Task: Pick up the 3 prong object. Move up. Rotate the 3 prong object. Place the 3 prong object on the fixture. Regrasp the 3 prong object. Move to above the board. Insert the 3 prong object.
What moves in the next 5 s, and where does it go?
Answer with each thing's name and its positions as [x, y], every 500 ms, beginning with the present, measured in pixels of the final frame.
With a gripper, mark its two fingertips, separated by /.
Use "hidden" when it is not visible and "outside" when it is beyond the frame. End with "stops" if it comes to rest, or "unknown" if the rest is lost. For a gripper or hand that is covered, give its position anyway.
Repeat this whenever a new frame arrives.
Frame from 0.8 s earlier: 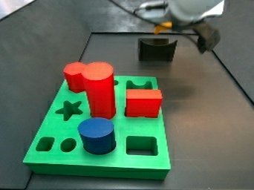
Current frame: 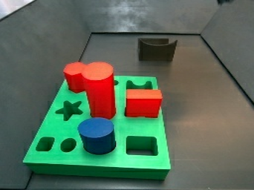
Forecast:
orange three-prong object: hidden hidden hidden hidden hidden hidden [118, 2] [110, 7] [104, 21] [101, 39] [102, 55]
gripper: outside outside outside outside outside outside outside outside [114, 19]/[92, 18] [113, 38]/[94, 41] [112, 53]/[96, 59]

